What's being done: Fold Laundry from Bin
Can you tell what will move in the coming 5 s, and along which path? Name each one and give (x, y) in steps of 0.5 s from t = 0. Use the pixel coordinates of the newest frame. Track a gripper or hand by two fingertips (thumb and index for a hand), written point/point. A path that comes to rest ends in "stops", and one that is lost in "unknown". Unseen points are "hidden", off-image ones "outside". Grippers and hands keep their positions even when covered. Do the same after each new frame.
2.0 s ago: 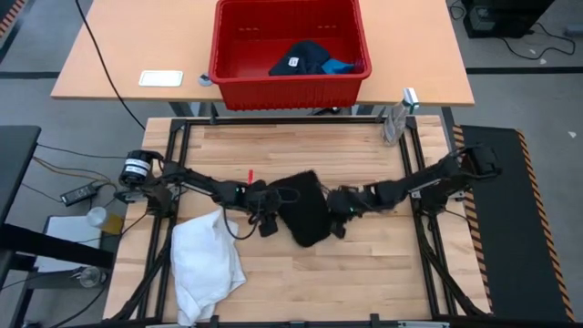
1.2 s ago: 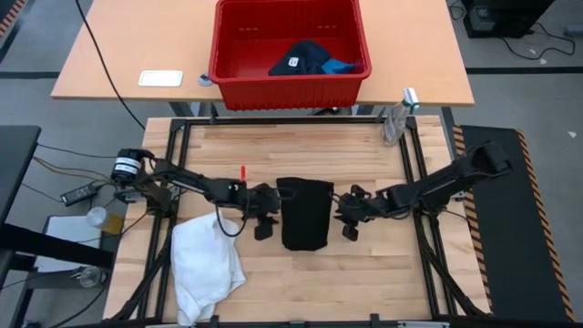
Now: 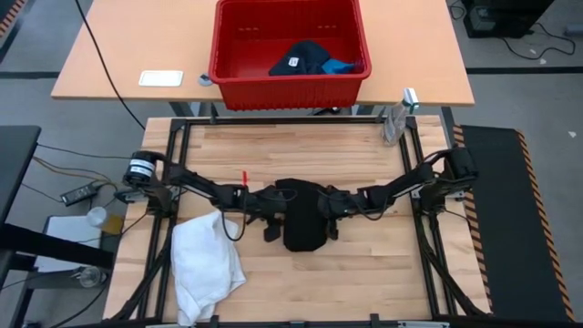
black folded garment: (303, 214) (291, 224) (279, 231) (255, 245) (222, 255) (200, 255) stops
robot's left gripper: (289, 212)/(290, 222) (281, 222)/(281, 231) (269, 229)/(268, 240) (249, 241)/(249, 252) (207, 256)/(208, 267) (179, 264)/(181, 275) (170, 261)/(172, 271) (189, 266)/(191, 278) (204, 258)/(207, 268) (206, 259)/(209, 269) (206, 264)/(210, 273)
robot's right gripper: (312, 222)/(313, 213) (299, 230)/(299, 222) (287, 231)/(287, 222) (263, 248)/(262, 237) (230, 266)/(229, 255) (210, 253)/(209, 246) (232, 245)/(232, 237) (227, 239)/(226, 231) (224, 217)/(223, 210) (228, 211)/(227, 204) (221, 243)/(220, 236)

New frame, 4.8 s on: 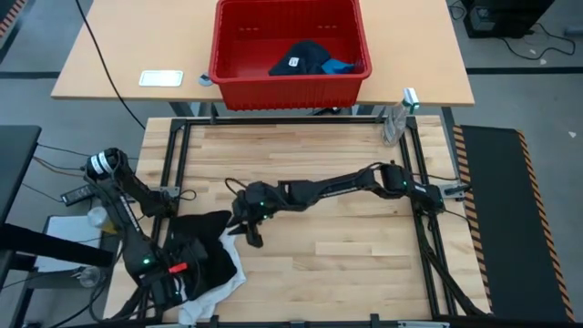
human hand: outside outside outside outside outside outside outside outside (283, 280)/(264, 267) (296, 258)/(275, 245) (293, 254)/(273, 241)
robot's left gripper: (206, 260)/(210, 269) (206, 267)/(208, 277) (200, 245)/(202, 255) (206, 225)/(207, 232) (211, 216)/(212, 223) (223, 184)/(226, 192) (247, 133)/(251, 137) (269, 78)/(273, 81) (284, 49)/(291, 51) (288, 51)/(298, 53) (280, 73)/(290, 75)
robot's right gripper: (228, 235)/(227, 228) (218, 245)/(217, 237) (235, 270)/(233, 262) (263, 235)/(263, 227) (273, 233)/(273, 226) (283, 215)/(283, 207) (292, 147)/(294, 144) (314, 92)/(317, 90) (321, 88)/(324, 86) (322, 99)/(325, 97) (322, 100)/(324, 98)

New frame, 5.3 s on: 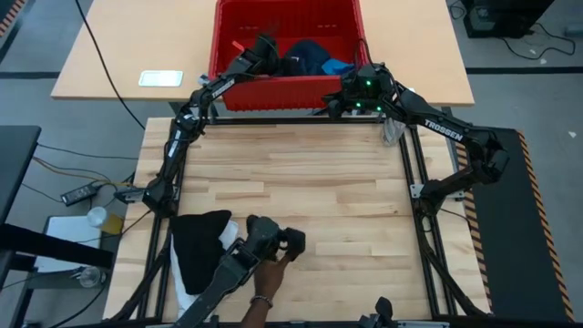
human hand: (291, 254)/(271, 241) (284, 257)/(267, 242) (279, 256)/(264, 240) (278, 249)/(263, 234) (277, 241)/(262, 228) (283, 250)/(267, 234) (285, 265)/(270, 249) (273, 259)/(258, 243) (275, 253)/(258, 237) (268, 273)/(251, 257) (257, 305)/(241, 289)
robot's left gripper: (281, 68)/(291, 68) (275, 57)/(284, 56) (273, 92)/(281, 94) (277, 93)/(277, 93) (284, 44)/(284, 44) (285, 59)/(288, 60) (282, 88)/(292, 90) (279, 91)/(279, 91) (291, 49)/(291, 49) (286, 2)/(286, 2) (283, 14)/(283, 14)
robot's right gripper: (321, 99)/(324, 97) (321, 100)/(323, 98) (321, 97)/(323, 95) (321, 96)/(323, 94) (320, 95)/(323, 93) (320, 95)/(323, 93) (319, 97)/(322, 95) (319, 96)/(322, 94) (320, 95)/(322, 93) (326, 81)/(328, 78) (321, 82)/(323, 78)

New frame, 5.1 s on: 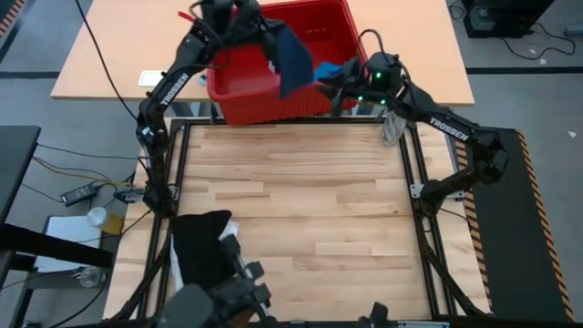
navy garment with white tag: (291, 59) (293, 63) (295, 66) (298, 69) (307, 139) (317, 209) (320, 238) (318, 240) (317, 241) (322, 238) (322, 238)
robot's left gripper: (284, 24)/(284, 24) (291, 31)/(291, 31) (294, 27)/(294, 27) (289, 43)/(289, 43) (289, 97)/(289, 97) (296, 186)/(296, 186) (299, 242)/(299, 242) (299, 250)/(299, 250) (291, 215)/(291, 215) (283, 205)/(285, 214) (287, 211)/(292, 217)
robot's right gripper: (316, 86)/(319, 80) (289, 94)/(301, 80) (296, 87)/(309, 77) (314, 84)/(315, 83) (342, 125)/(342, 125) (370, 209)/(370, 208) (390, 253)/(390, 252) (388, 252)/(388, 252) (359, 216)/(359, 216) (354, 212)/(354, 212) (353, 211)/(353, 210)

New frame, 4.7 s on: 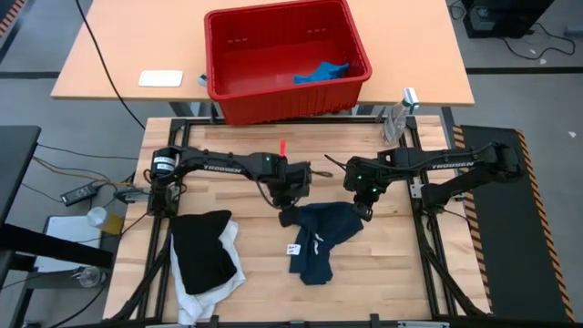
navy garment with white tag: (322, 238) (322, 238) (322, 238) (320, 237) (325, 208) (326, 213) (316, 199) (321, 177) (323, 214) (320, 227) (319, 229)
robot's left gripper: (291, 212)/(294, 220) (289, 211)/(295, 217) (290, 213)/(298, 218) (288, 218)/(288, 218) (287, 193)/(287, 193) (284, 214)/(284, 215) (281, 164)/(281, 165) (282, 158)/(282, 159) (282, 224)/(282, 224) (284, 240)/(284, 240) (291, 239)/(291, 243)
robot's right gripper: (353, 211)/(354, 210) (352, 210)/(352, 210) (351, 210)/(351, 209) (351, 210)/(351, 210) (359, 205)/(359, 204) (379, 230)/(379, 230) (373, 184)/(373, 183) (375, 167)/(375, 167) (373, 224)/(373, 223) (360, 223)/(360, 222) (362, 221)/(362, 220)

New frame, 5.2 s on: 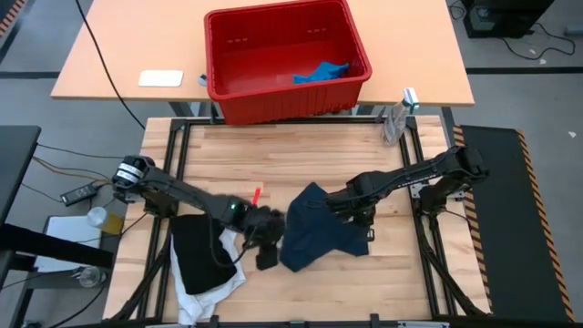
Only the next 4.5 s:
navy garment with white tag: (318, 230) (321, 230) (323, 230) (324, 230) (317, 234) (311, 237) (307, 240) stops
robot's left gripper: (278, 241)/(279, 251) (275, 251)/(276, 266) (284, 250)/(286, 261) (292, 254)/(292, 254) (278, 253)/(278, 253) (267, 253)/(266, 263) (248, 240)/(249, 248) (257, 235)/(258, 246) (265, 242)/(265, 243) (271, 241)/(271, 241)
robot's right gripper: (363, 224)/(363, 223) (357, 220)/(357, 219) (354, 221)/(354, 220) (352, 220)/(352, 219) (353, 225)/(353, 224) stops

